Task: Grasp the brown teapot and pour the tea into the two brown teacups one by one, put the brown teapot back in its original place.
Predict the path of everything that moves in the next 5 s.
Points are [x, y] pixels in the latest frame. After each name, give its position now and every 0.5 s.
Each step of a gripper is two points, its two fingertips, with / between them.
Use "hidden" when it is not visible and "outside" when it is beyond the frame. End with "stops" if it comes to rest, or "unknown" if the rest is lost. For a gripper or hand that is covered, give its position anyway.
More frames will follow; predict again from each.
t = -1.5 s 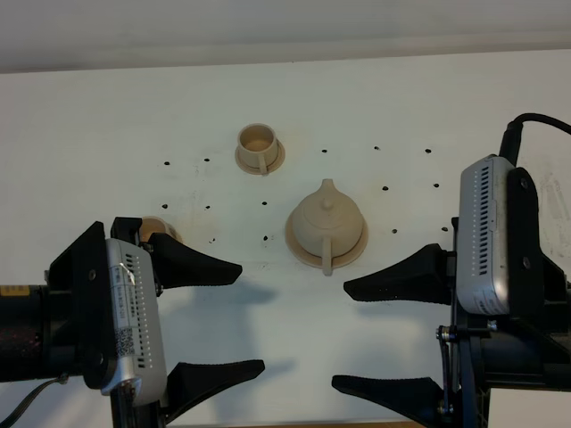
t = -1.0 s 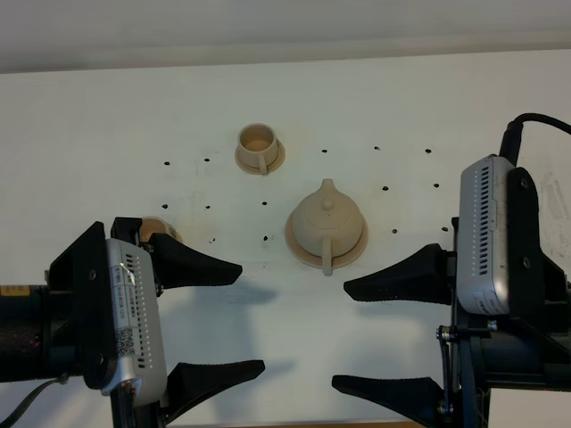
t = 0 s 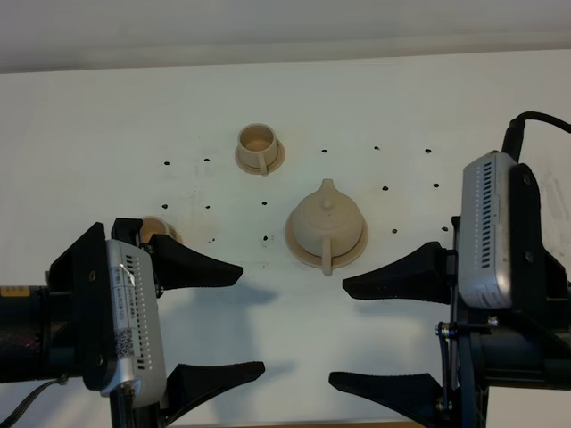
left gripper: [242, 272]/[264, 367] [195, 228]/[227, 299] [148, 185]/[190, 232] [94, 163]/[134, 184] [45, 167]/[73, 168] outside outside outside outside outside outside
right gripper: [344, 285]/[330, 378] [394, 220]/[368, 287] [445, 155]/[405, 196] [509, 124]/[474, 144] [569, 134]/[556, 141] outside outside outside outside outside outside

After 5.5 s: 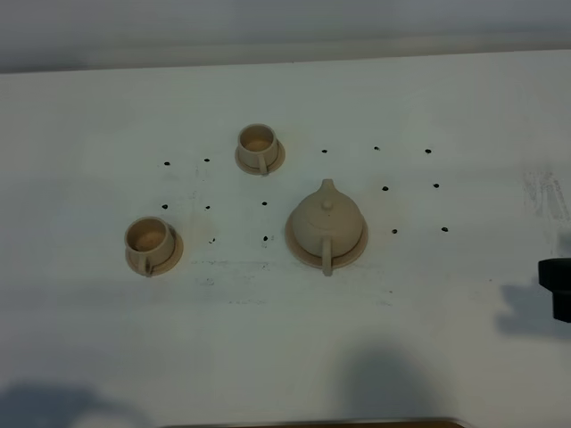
right gripper: outside [569, 292]/[549, 297] [569, 291]/[525, 295] [535, 261]/[491, 261] [457, 251]/[414, 250] [408, 254]/[368, 251] [385, 261]/[346, 260] [369, 262]/[331, 261] [355, 262]/[316, 261] [350, 257]/[312, 256] [354, 252]/[317, 249]

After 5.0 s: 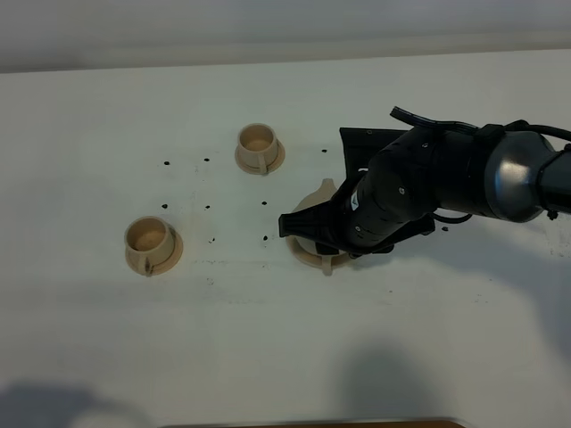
brown teapot: [327, 225] [327, 225] [327, 225] [327, 225] [327, 225] [326, 225] [324, 221] [322, 216] [320, 211] [313, 194] [303, 171]
right gripper: [354, 251]/[318, 249] [350, 257]/[313, 254] [346, 260]/[310, 259] [346, 260]/[310, 259] [346, 260]/[311, 259] [335, 260]/[319, 259] [333, 255]/[323, 255] [334, 249]/[324, 250] [335, 244]/[326, 245] [333, 224]/[324, 227] [330, 197]/[322, 201]

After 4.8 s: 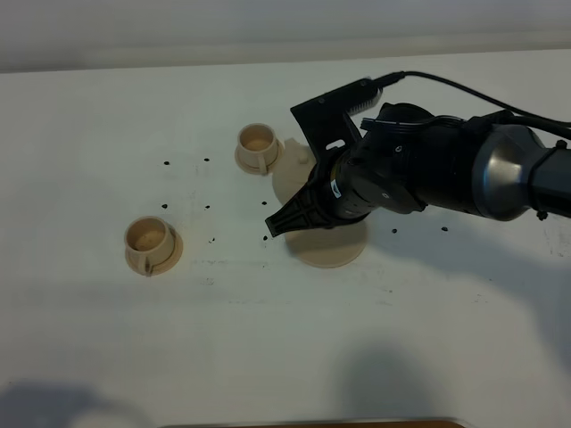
brown teapot: [307, 181] [300, 161] [301, 156] [302, 150] [301, 148] [302, 147] [306, 146] [304, 143] [298, 137] [296, 134] [296, 131]
right gripper: [331, 209]/[322, 212] [329, 185]/[321, 190] [332, 177]/[325, 182] [335, 170]/[328, 175] [336, 166]/[329, 172] [337, 164]/[330, 170] [342, 160]/[335, 166] [340, 155]/[335, 162] [335, 147]/[330, 154] [334, 141]/[330, 148] [334, 135]/[330, 143]

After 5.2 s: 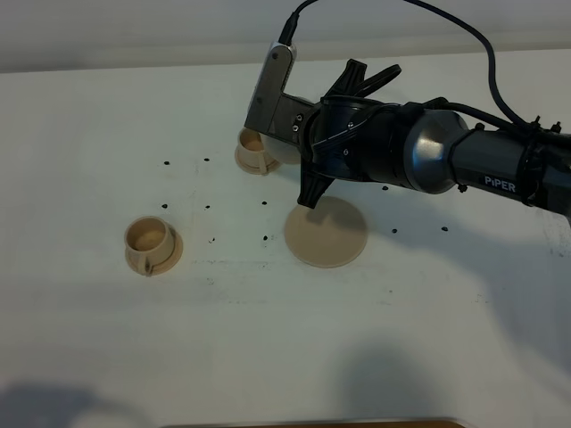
brown teapot: [295, 130] [296, 125] [297, 120] [298, 115] [297, 113] [297, 113] [297, 114] [297, 115] [297, 115] [298, 113] [299, 111]
right gripper: [334, 133]/[330, 141] [334, 125]/[332, 133] [335, 118]/[333, 126] [335, 110]/[334, 118] [335, 108]/[334, 116] [335, 107]/[334, 115] [334, 107]/[335, 115] [334, 107]/[335, 115] [334, 106]/[335, 114] [334, 103]/[335, 111] [335, 100]/[336, 108]

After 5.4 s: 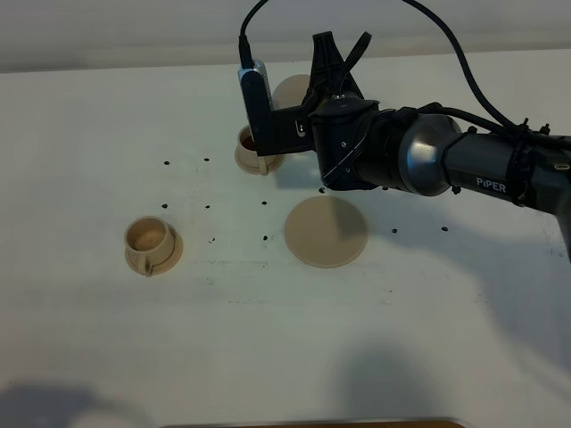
brown teapot: [300, 109] [300, 109] [300, 109] [300, 108] [300, 106] [303, 105] [306, 104] [326, 113] [324, 125] [318, 141] [314, 149]
right gripper: [335, 98]/[337, 106] [335, 97]/[337, 105] [335, 97]/[337, 105] [335, 97]/[337, 105] [336, 97]/[338, 105] [340, 101]/[340, 109] [346, 107]/[342, 115] [361, 129]/[354, 135] [357, 143]/[349, 149] [348, 159]/[341, 165] [344, 168]/[336, 173]

